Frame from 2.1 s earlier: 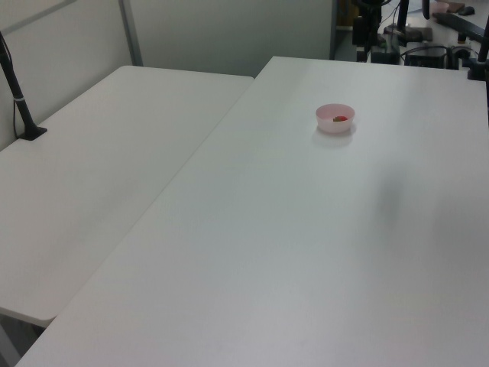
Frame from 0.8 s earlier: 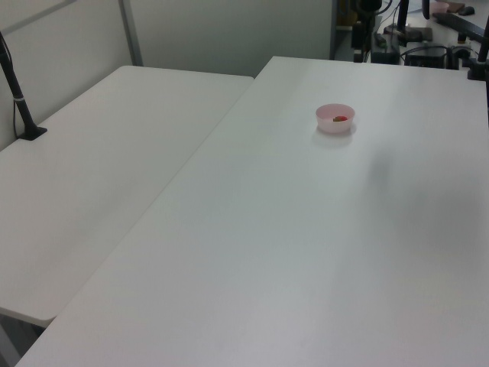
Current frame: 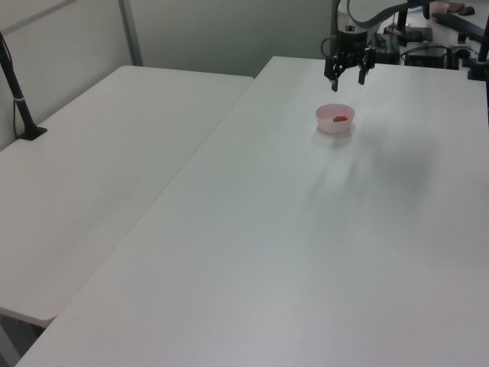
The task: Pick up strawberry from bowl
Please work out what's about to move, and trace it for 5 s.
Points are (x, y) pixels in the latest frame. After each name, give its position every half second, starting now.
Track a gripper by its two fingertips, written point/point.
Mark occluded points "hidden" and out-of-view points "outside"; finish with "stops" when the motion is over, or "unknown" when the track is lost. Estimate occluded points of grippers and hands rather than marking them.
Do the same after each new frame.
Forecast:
gripper: (360, 84)/(336, 91) (358, 106)/(334, 109) (354, 113)/(333, 115) (353, 112)/(332, 114) (351, 110)/(331, 112) (349, 115)/(328, 116) (344, 117)/(324, 118) (345, 119)/(324, 120) (343, 125)/(325, 126) (338, 122)/(325, 123) (343, 119)/(321, 121)

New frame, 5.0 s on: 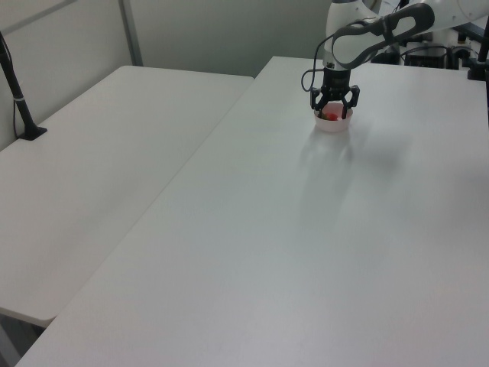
gripper: (342, 120)/(321, 121) (346, 118)/(324, 118) (351, 117)/(328, 116) (352, 113)/(327, 117) (348, 104)/(331, 113) (343, 102)/(337, 114) (343, 111)/(342, 122) (341, 109)/(340, 121) (338, 112)/(337, 124) (338, 117)/(338, 128) (337, 118)/(337, 125)

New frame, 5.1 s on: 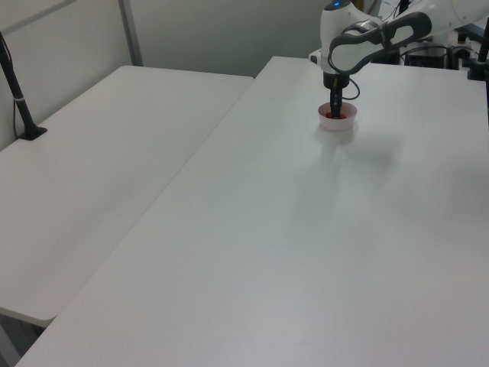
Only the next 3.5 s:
red strawberry: (336, 117) (333, 105) (332, 104) (360, 88) (379, 88) stops
gripper: (337, 117)/(336, 124) (335, 104)/(334, 111) (332, 105)/(330, 112) (362, 88)/(360, 95) (384, 88)/(382, 95) (383, 67)/(379, 82) (362, 51)/(354, 67) (348, 63)/(332, 81)

